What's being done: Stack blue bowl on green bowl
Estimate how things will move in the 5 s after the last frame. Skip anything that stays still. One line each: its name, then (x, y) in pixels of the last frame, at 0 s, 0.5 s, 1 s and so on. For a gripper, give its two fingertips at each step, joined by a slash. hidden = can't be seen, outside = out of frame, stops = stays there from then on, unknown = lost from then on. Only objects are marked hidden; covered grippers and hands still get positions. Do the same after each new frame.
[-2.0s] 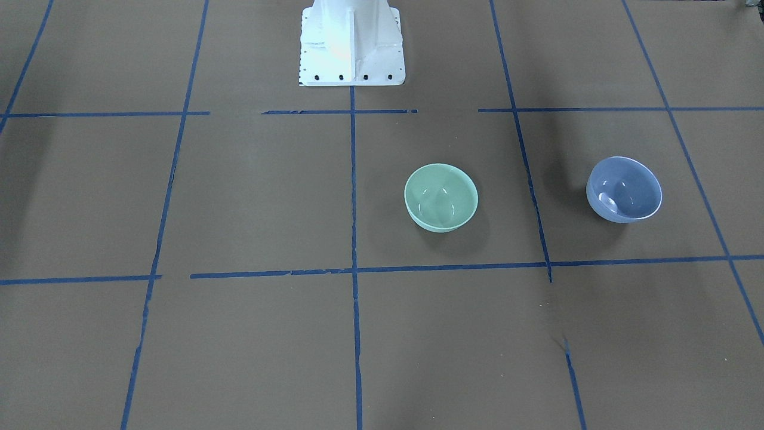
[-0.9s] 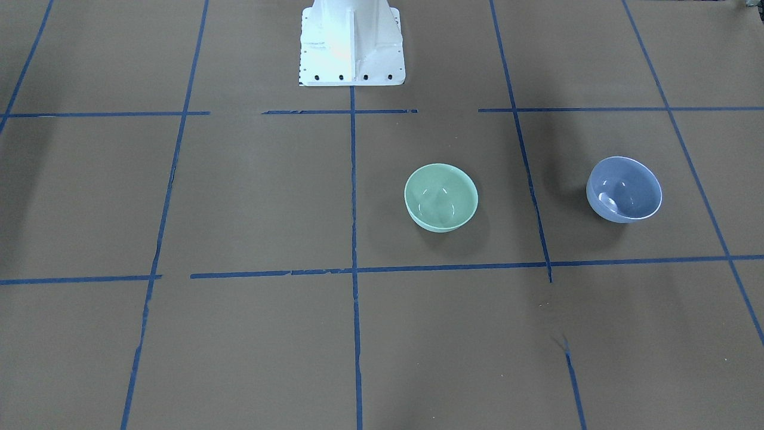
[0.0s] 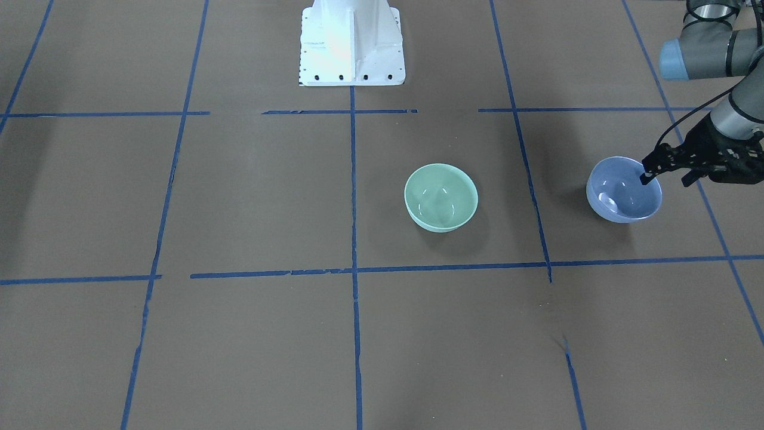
blue bowl: (623, 190) (623, 190) (623, 190) (624, 189) (629, 179) (634, 169) (584, 166) (524, 164) (464, 162) (449, 174) (446, 183)
robot's left gripper: (682, 183)/(643, 181) (675, 190)/(638, 188) (664, 191)/(634, 190) (654, 193)/(634, 191) (642, 188)/(640, 188) (663, 175)/(661, 174) (683, 155)/(681, 155) (581, 151)/(579, 151) (496, 163)/(494, 163) (478, 175)/(476, 175) (487, 175)/(467, 176)

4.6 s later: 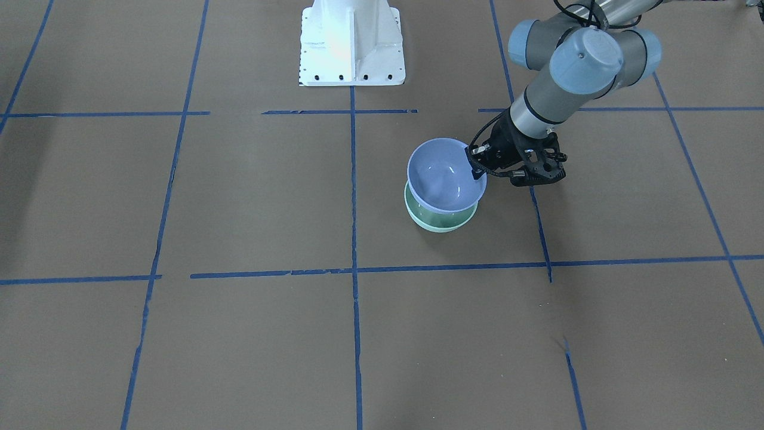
blue bowl: (446, 176) (445, 184) (444, 192) stops
robot's left gripper: (478, 175)/(476, 175) (491, 174)/(465, 175) (521, 179)/(481, 178) (618, 196)/(571, 185) (760, 187)/(707, 176) outside outside outside outside stops

